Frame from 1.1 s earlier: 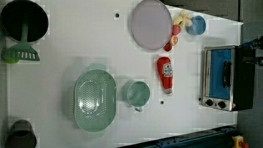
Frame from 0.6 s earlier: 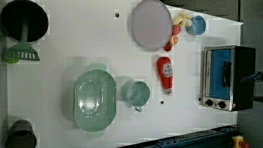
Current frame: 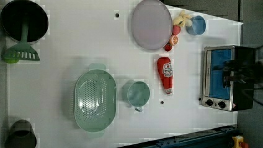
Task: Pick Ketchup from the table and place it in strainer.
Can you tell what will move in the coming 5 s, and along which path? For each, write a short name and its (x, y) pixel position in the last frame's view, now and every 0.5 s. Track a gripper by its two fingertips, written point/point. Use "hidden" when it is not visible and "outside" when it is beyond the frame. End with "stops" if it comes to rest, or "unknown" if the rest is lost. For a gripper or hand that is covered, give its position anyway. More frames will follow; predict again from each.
red ketchup bottle: (166, 74) (166, 74) (166, 74) (166, 74) (169, 75) (190, 73) (199, 72) (168, 78) (137, 86) (107, 95) (94, 99)
black robot gripper: (213, 69)/(225, 78) (183, 72)/(192, 72) (170, 73)/(179, 74) (159, 75)/(169, 75) (163, 76)/(172, 76) (181, 74)/(191, 75) (188, 73)/(197, 75) (159, 79)/(167, 80) (130, 86)/(140, 87) (102, 92)/(112, 93) (106, 88)/(117, 91)

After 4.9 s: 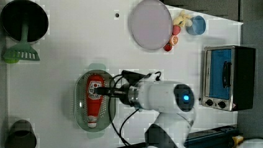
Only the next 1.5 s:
black robot gripper: (94, 91)/(104, 92) (146, 79)/(156, 87) (197, 66)/(209, 83) (226, 60)/(238, 81)

